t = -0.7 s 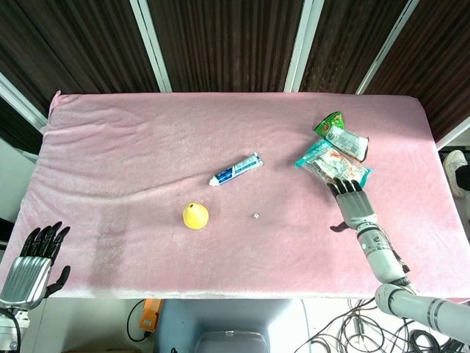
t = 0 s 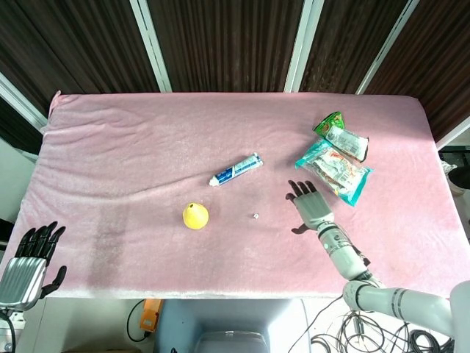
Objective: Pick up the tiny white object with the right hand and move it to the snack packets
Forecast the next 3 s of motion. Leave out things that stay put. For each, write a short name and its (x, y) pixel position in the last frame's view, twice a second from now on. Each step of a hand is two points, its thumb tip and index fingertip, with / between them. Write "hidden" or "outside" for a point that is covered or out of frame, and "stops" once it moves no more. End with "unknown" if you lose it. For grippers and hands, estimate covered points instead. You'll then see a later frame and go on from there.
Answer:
tiny white die: (256, 215) (256, 215) (256, 216) (256, 217) (257, 216) (267, 207) hidden
right robot hand: (292, 230)/(286, 197) (258, 222)/(257, 207) (254, 222)/(254, 210) (254, 221)/(255, 214) (255, 219)/(257, 212) (273, 211)/(274, 195) (300, 215)/(299, 164)

